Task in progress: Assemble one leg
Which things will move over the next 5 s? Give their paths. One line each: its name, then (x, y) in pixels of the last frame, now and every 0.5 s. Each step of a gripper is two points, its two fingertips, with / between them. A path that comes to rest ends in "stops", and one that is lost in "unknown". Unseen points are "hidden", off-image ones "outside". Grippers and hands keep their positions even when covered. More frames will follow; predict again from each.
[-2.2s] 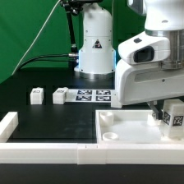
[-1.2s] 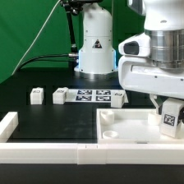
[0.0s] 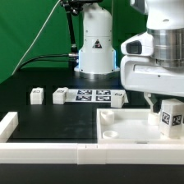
gripper: (160, 112)/outside (158, 118)/outside (159, 120)/outside (165, 118)/(179, 115) (163, 117)/(179, 117) (166, 115)/(179, 119) (168, 114)/(179, 120) (158, 112)/outside (156, 118)/outside (162, 118)/(181, 115) (164, 117)/(179, 115)

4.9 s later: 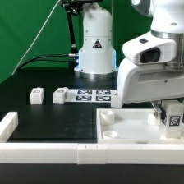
gripper: (164, 117)/(178, 115) (166, 115)/(182, 118) (171, 114)/(182, 120) (167, 112)/outside (156, 115)/outside (155, 119)/outside (161, 119)/(178, 116) (162, 119)/(177, 117) (163, 117)/(178, 120) (168, 115)/(181, 121) (157, 115)/outside

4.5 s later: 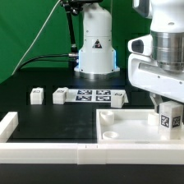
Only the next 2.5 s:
gripper: (168, 115)/(181, 121) (157, 115)/outside (157, 118)/outside (157, 121)/outside (165, 119)/(178, 116) (163, 118)/(179, 118)

